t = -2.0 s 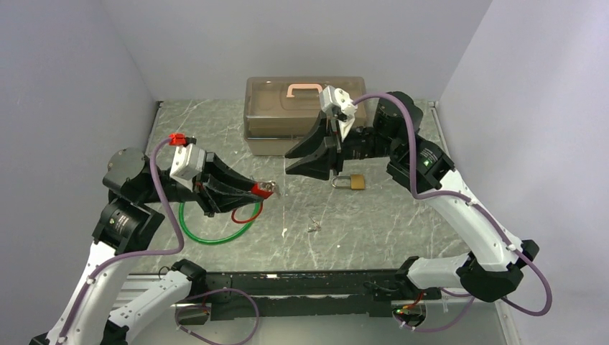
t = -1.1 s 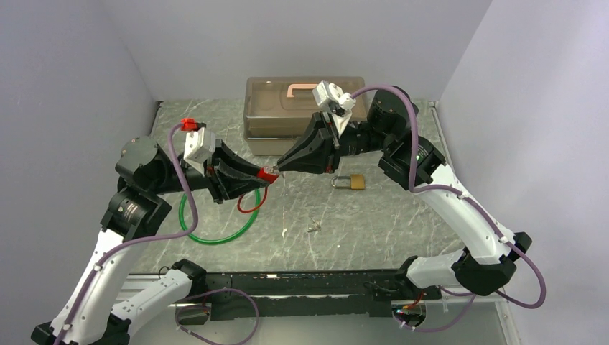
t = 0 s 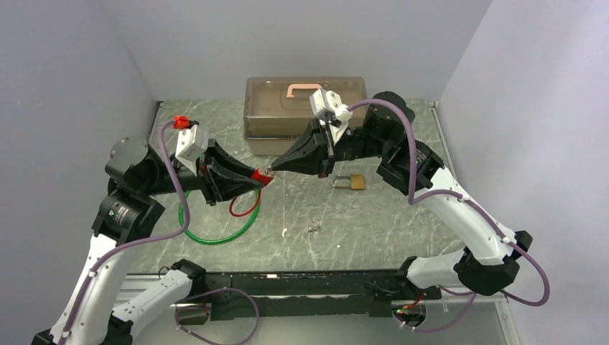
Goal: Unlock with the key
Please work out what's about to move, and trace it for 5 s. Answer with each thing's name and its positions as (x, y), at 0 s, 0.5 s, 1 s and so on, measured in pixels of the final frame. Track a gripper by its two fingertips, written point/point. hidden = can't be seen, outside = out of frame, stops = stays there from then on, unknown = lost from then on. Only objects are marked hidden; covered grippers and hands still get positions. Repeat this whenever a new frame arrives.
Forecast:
red cable padlock: (252, 191) (253, 210) (270, 228) (336, 228) (346, 227) stops
small silver keys on a ring: (270, 172) (266, 192) (266, 208) (288, 200) (308, 204) (293, 192) (286, 188) (282, 189) (279, 189) (280, 183) (282, 185)
robot's left gripper: (263, 175)/(264, 181) (260, 174)/(260, 180) (259, 169)/(259, 169) (265, 182)/(265, 183) (269, 182)/(270, 185) (279, 194)/(279, 200) (281, 187)/(281, 193) (281, 191)/(281, 191) (273, 187)/(273, 187) stops
robot's right gripper: (271, 168)/(271, 168) (265, 182)/(265, 182) (261, 202)/(261, 202) (276, 186)/(276, 185) (303, 198)/(303, 198) (285, 179)/(285, 178) (281, 177)/(281, 177) (276, 181)/(276, 181) (277, 184)/(276, 181) (284, 172)/(283, 156) (283, 178)/(282, 166)

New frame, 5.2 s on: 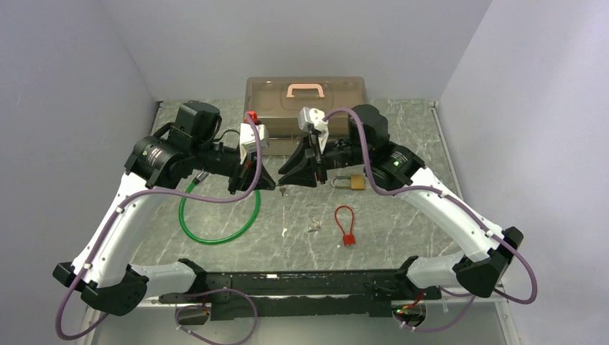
red cable padlock: (346, 227) (346, 227) (346, 227) (346, 227) (346, 227) (346, 227) (346, 227) hidden hidden hidden (354, 209)
small silver keys on a ring: (282, 190) (281, 189) (282, 189) (283, 190) (285, 194) (316, 172) (353, 147) (368, 148) (375, 158) stops
robot's left gripper: (275, 187)/(275, 187) (275, 187)/(275, 187) (274, 188)/(274, 188) (274, 188)/(274, 188) (275, 186)/(275, 188) (274, 153)/(276, 182) (319, 202)/(304, 224) (352, 223)/(328, 237) (362, 233)/(342, 241) (345, 241)/(343, 242) (357, 225)/(353, 228)
robot's right gripper: (279, 181)/(278, 173) (276, 184)/(276, 183) (277, 184)/(276, 181) (278, 184)/(278, 184) (279, 188)/(278, 188) (310, 170)/(310, 170) (357, 142)/(358, 142) (371, 146)/(371, 146) (377, 149)/(378, 149) stops

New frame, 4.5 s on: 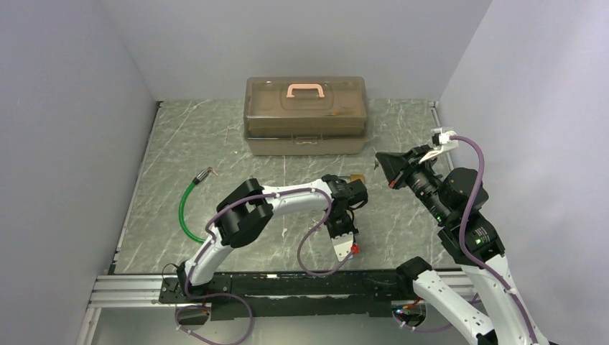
red cable padlock: hidden (354, 209) hidden (263, 225) (262, 222) (264, 216) (276, 161) (258, 163) (262, 157) (263, 159) (263, 163)
small silver keys on a ring: (376, 161) (376, 159) (366, 154) (358, 155) (356, 155) (357, 154) (351, 144) (340, 144) (334, 152) stops
robot's left gripper: (344, 241)/(343, 242) (357, 220)/(353, 223) (285, 221)/(281, 227) (280, 229)/(271, 242) (285, 229)/(271, 243) (281, 231)/(277, 236) (290, 167)/(287, 176) (273, 171)/(271, 179) (274, 165)/(274, 175) (275, 168)/(275, 178) (276, 171)/(276, 181)
robot's right gripper: (378, 152)/(378, 152) (377, 150)/(378, 150) (366, 149)/(367, 149) (358, 149)/(359, 149) (357, 149)/(357, 149) (358, 148)/(358, 148) (353, 141)/(353, 141) (338, 141)/(339, 141) (334, 145)/(334, 145) stops

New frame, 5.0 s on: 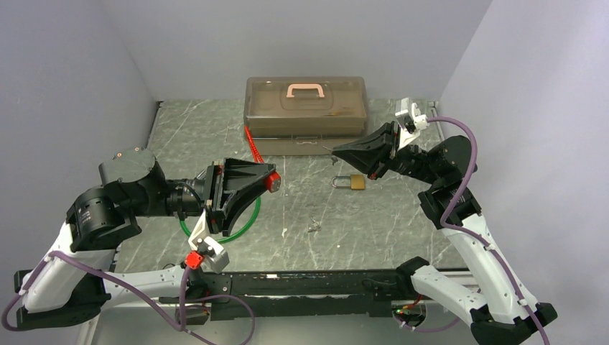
red cable padlock: (263, 163) (263, 165) (262, 180) (257, 223) (254, 245) stops
small silver keys on a ring: (331, 155) (331, 156) (327, 162) (312, 192) (306, 217) (296, 232) (290, 236) (286, 237) (284, 237) (282, 237) (279, 236)
robot's left gripper: (276, 171)/(276, 181) (275, 174)/(275, 184) (277, 180)/(276, 191) (268, 218)/(266, 228) (269, 244)/(264, 253) (273, 241)/(268, 249) stops
robot's right gripper: (333, 149)/(333, 148) (333, 149)/(333, 149) (330, 149)/(330, 149) (307, 191)/(307, 190) (301, 225)/(301, 225) (294, 235)/(294, 235) (288, 238)/(288, 238) (287, 238)/(287, 238) (286, 238)/(285, 237) (284, 238)/(284, 237) (280, 237)/(280, 237)

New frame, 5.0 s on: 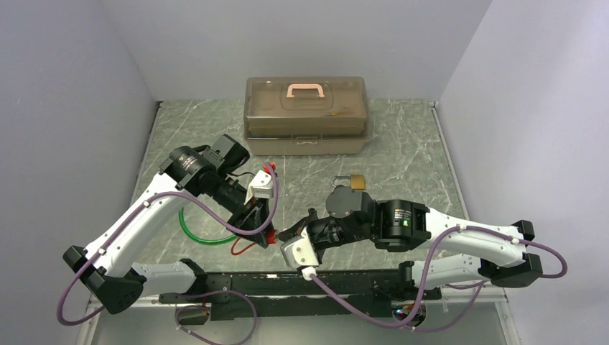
red cable padlock: (257, 242) (256, 242) (262, 237) (262, 238) (265, 230) (264, 209) (264, 207) (264, 205) (260, 200) (254, 195) (251, 194)
small silver keys on a ring: (279, 236) (279, 236) (283, 234) (284, 237) (285, 230) (285, 212) (285, 211) (285, 209) (282, 205) (277, 200) (273, 200)
robot's left gripper: (273, 237)/(269, 245) (272, 237)/(268, 245) (278, 232)/(273, 240) (277, 234)/(272, 241) (266, 190)/(254, 232) (251, 203)/(251, 210) (241, 180)/(241, 180) (241, 172)/(244, 183) (255, 178)/(254, 209) (263, 181)/(261, 205) (265, 190)/(265, 190)
robot's right gripper: (279, 237)/(279, 237) (277, 240)/(273, 230) (287, 250)/(276, 227) (273, 236)/(272, 235) (279, 229)/(278, 225) (279, 212)/(279, 208) (278, 211)/(278, 207) (278, 210)/(278, 205) (274, 200)/(274, 196) (267, 199)/(267, 195) (264, 200)/(264, 195)

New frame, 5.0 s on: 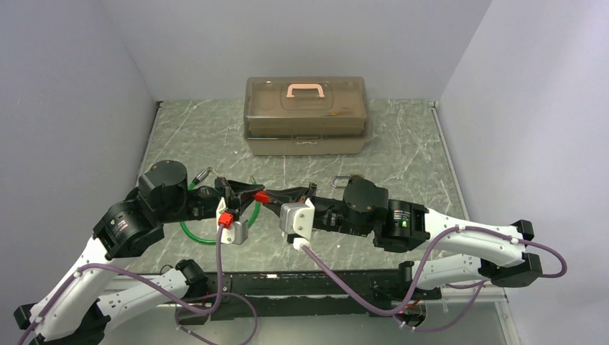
red cable padlock: (251, 194) (253, 195) (253, 195) (253, 195) (252, 195) (250, 194) (246, 192) (243, 182) (245, 171) stops
small silver keys on a ring: (273, 200) (277, 200) (277, 201) (276, 201) (275, 200) (274, 199) (272, 196) (267, 186) (266, 177) stops
robot's left gripper: (265, 190)/(265, 190) (266, 190)/(266, 190) (266, 192)/(266, 192) (265, 192)/(265, 192) (265, 191)/(265, 191) (265, 192)/(265, 192) (266, 193)/(266, 193) (255, 177)/(255, 177) (250, 164)/(250, 164) (252, 158)/(252, 158) (251, 159)/(251, 159)
robot's right gripper: (263, 200)/(264, 195) (288, 200)/(290, 187) (287, 197)/(287, 183) (282, 203)/(281, 193) (277, 202)/(277, 197) (275, 197)/(275, 197) (271, 195)/(271, 195) (265, 184)/(266, 184) (265, 176)/(265, 175) (269, 170)/(269, 170) (270, 171)/(270, 171)

